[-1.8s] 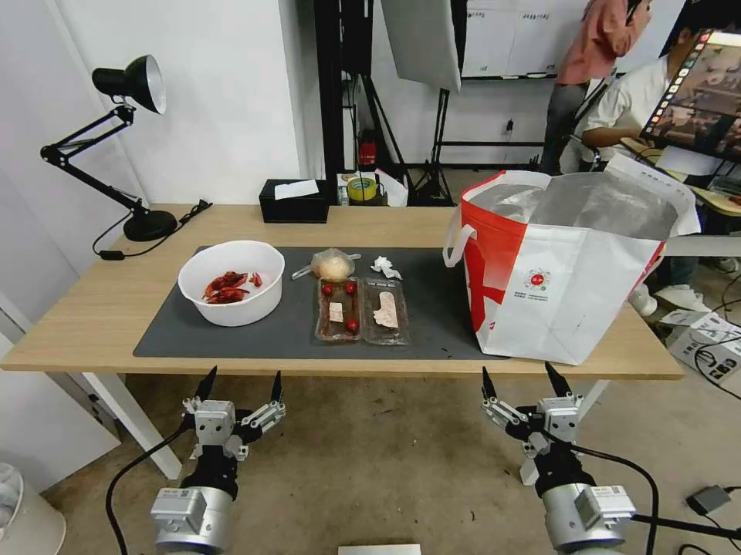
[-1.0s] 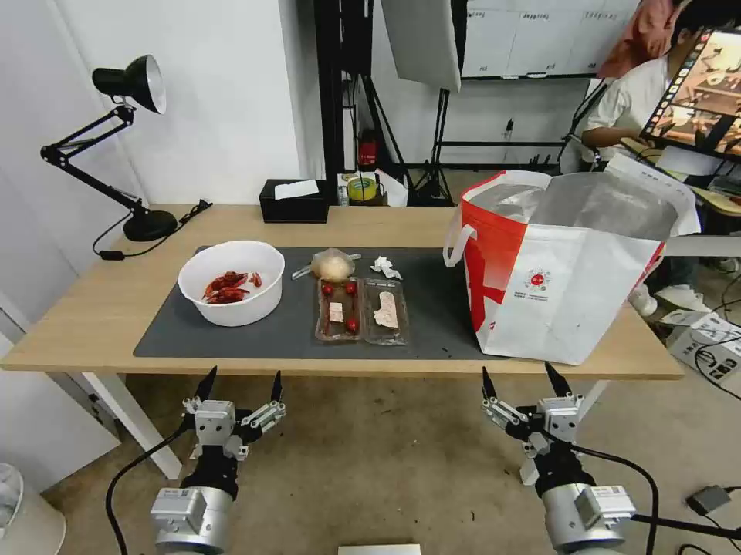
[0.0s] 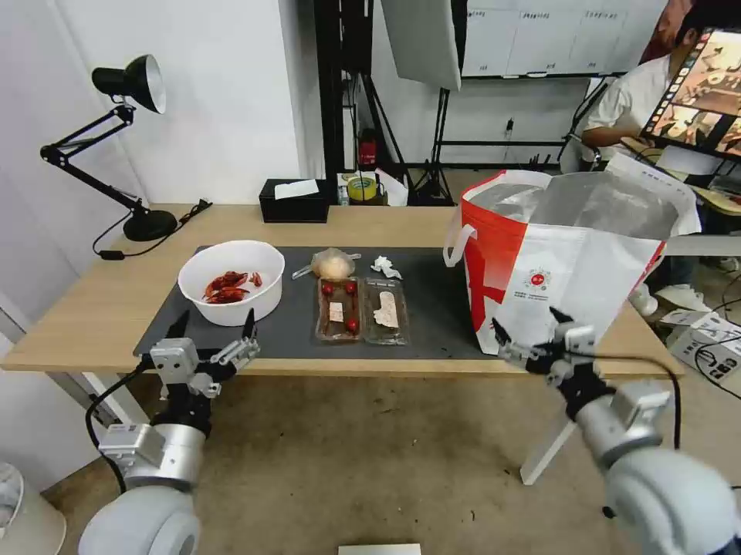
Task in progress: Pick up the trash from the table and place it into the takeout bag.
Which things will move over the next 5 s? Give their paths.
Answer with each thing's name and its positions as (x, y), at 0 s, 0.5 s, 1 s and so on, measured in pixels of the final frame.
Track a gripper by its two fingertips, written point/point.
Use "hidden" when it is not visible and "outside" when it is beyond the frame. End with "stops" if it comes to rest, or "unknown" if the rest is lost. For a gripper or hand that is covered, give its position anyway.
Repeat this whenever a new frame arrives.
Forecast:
robot's left gripper: (191, 316)/(254, 313) (198, 331)/(261, 330) (198, 336)/(260, 335) (198, 338)/(260, 337) (199, 340)/(261, 337) (200, 340)/(261, 338) (199, 344)/(260, 341) (195, 349)/(256, 345) (190, 352)/(252, 348) stops
robot's right gripper: (553, 308)/(495, 319) (533, 303)/(481, 316) (515, 318)/(467, 330) (515, 320)/(466, 332) (518, 312)/(468, 327) (492, 325)/(446, 335) (426, 350)/(395, 338) (399, 354)/(372, 329) (381, 354)/(355, 325) (373, 354)/(347, 324) (373, 353)/(348, 321)

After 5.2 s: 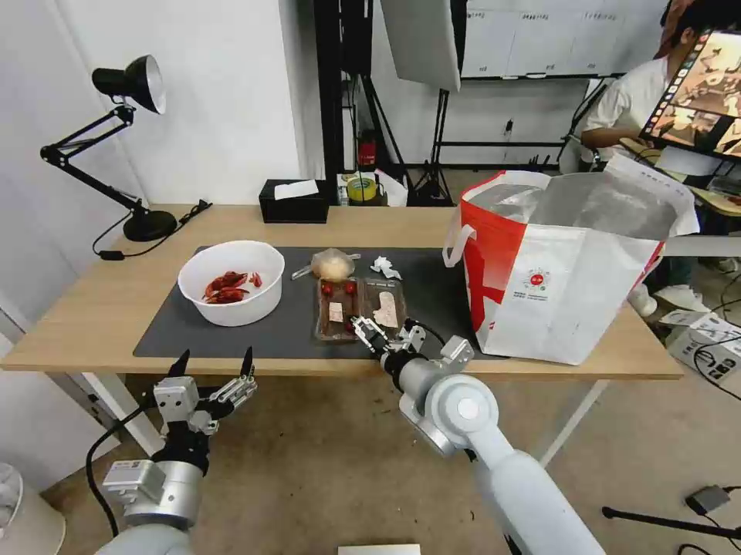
clear plastic clamshell box: (362, 311) (360, 311) (360, 311) (360, 311) (361, 311) (361, 311) (361, 309) (360, 305) (355, 302) (350, 300) (344, 299)
robot's right gripper: (372, 352)/(347, 320) (369, 352)/(344, 319) (365, 353)/(341, 319) (361, 352)/(337, 317) (366, 350)/(343, 314) (370, 345)/(347, 309) (370, 345)/(347, 308) (368, 338)/(343, 305) (374, 329)/(343, 302) (373, 318)/(339, 296) (361, 307)/(325, 288)

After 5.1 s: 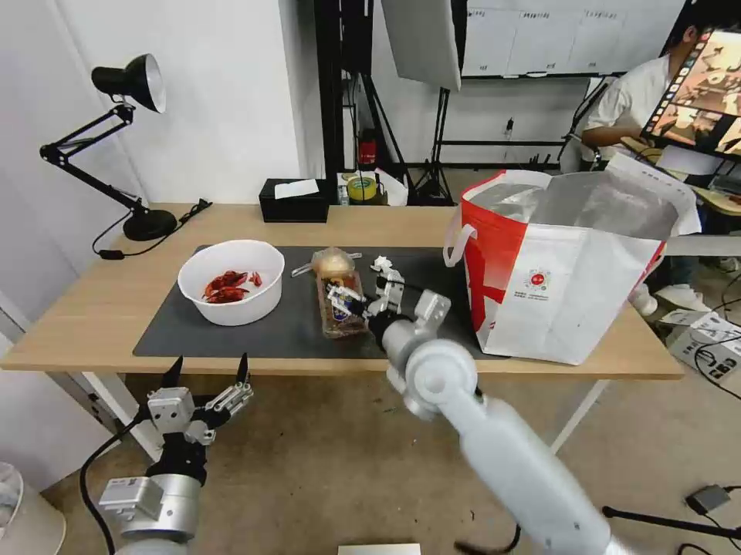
clear plastic clamshell box: (343, 298) (343, 301) (343, 303) (343, 304) (342, 305) (340, 307) (335, 308) stops
robot's left gripper: (182, 360)/(245, 355) (183, 357)/(246, 351) (186, 353)/(248, 348) (190, 351)/(251, 346) (202, 348)/(260, 342) (252, 335)/(294, 319) (273, 342)/(305, 317) (283, 332)/(312, 306) (297, 335)/(324, 309) (300, 335)/(327, 309) (303, 336)/(331, 311)
robot's right gripper: (365, 296)/(326, 282) (359, 257)/(338, 264) (344, 274)/(343, 274) (346, 284)/(346, 284) (347, 287)/(347, 287) (343, 290)/(342, 291) (332, 294)/(332, 294) stops

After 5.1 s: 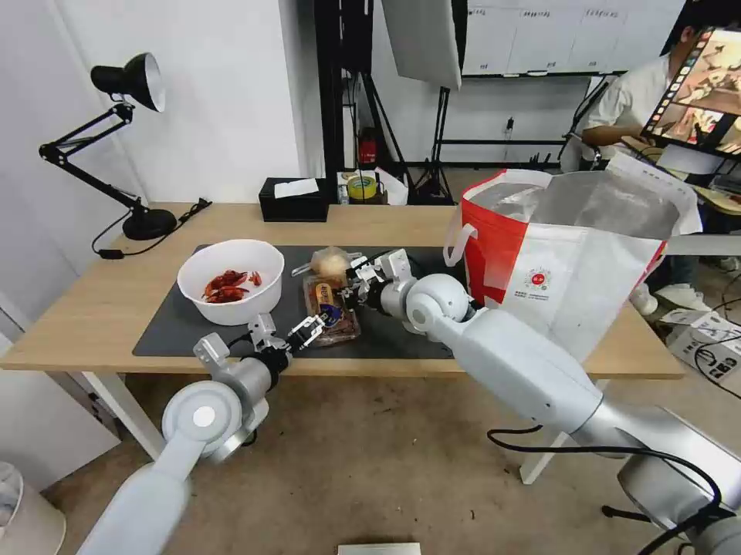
clear plastic clamshell box: (331, 310) (331, 310) (331, 310) (331, 310) (332, 309) (333, 307) (333, 305) (330, 291) (322, 266) (350, 225) (404, 186)
robot's left gripper: (304, 336)/(332, 311) (306, 334)/(334, 309) (308, 332)/(336, 307) (311, 331)/(335, 309) (318, 325)/(328, 316) (323, 320)/(323, 320) (324, 317)/(324, 317) (319, 305)/(319, 305) (308, 281)/(308, 281) (332, 247)/(332, 247) (392, 201)/(392, 200)
robot's right gripper: (335, 292)/(335, 292) (339, 291)/(339, 291) (339, 291)/(339, 291) (339, 291)/(339, 291) (340, 294)/(339, 294) (340, 293)/(340, 293) (357, 272)/(357, 272) (388, 265)/(388, 266) (440, 301)/(435, 303) (491, 335)/(457, 346) (494, 359)/(442, 373)

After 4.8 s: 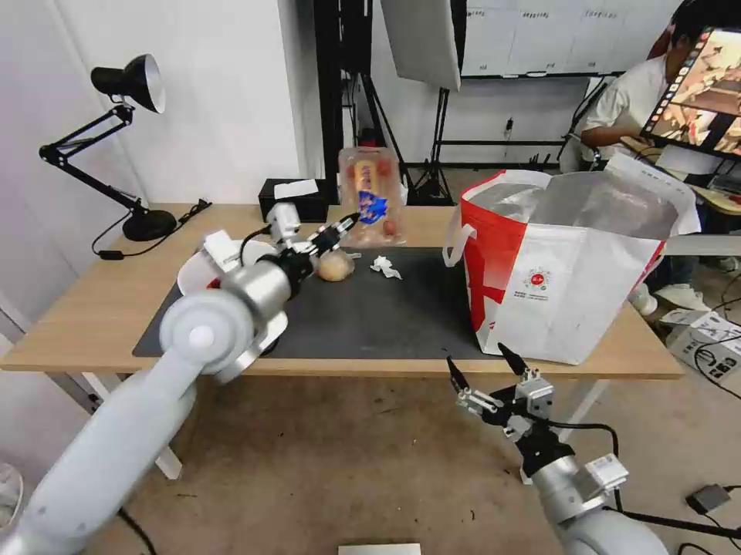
clear plastic clamshell box: (372, 198) (452, 169) (533, 141) (548, 165) (560, 185) hidden hidden hidden hidden hidden hidden
robot's left gripper: (361, 215)/(361, 215) (448, 170)/(448, 170) (514, 159)/(514, 159) (526, 188)/(526, 188) (535, 197)/(552, 198) (496, 181)/(545, 182) (362, 203)/(408, 229) (293, 246)/(342, 271) (211, 301)/(267, 318) (178, 338)/(234, 345) (177, 348)/(232, 355)
robot's right gripper: (500, 349)/(449, 363) (487, 367)/(436, 382) (484, 370)/(432, 384) (479, 373)/(429, 387) (478, 374)/(427, 389) (477, 373)/(427, 388) (483, 365)/(432, 380) (486, 357)/(434, 373) (512, 350)/(458, 363) (546, 353)/(488, 361) (540, 359)/(484, 369)

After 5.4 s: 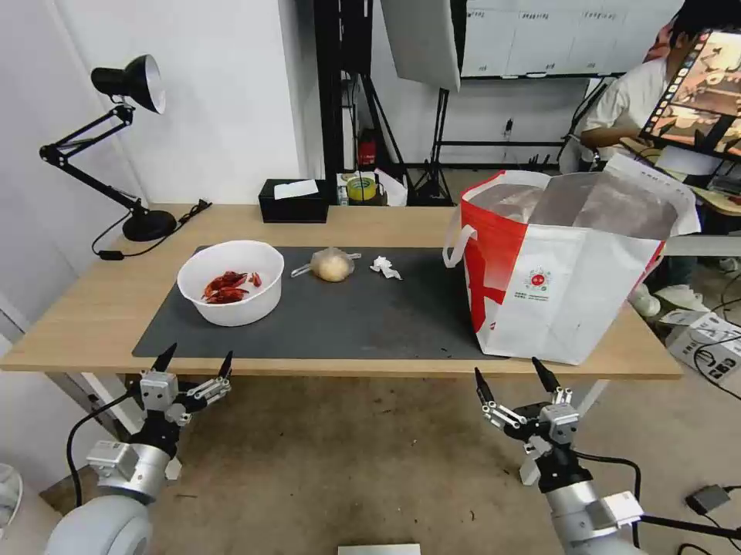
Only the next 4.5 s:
robot's right gripper: (533, 361)/(477, 372) (486, 333)/(436, 354) (447, 300)/(402, 329) (419, 280)/(377, 299) (415, 256)/(372, 264) (410, 252)/(370, 259) (405, 259)/(367, 265) (403, 262)/(366, 269) (395, 265)/(375, 269) (386, 260)/(386, 260)

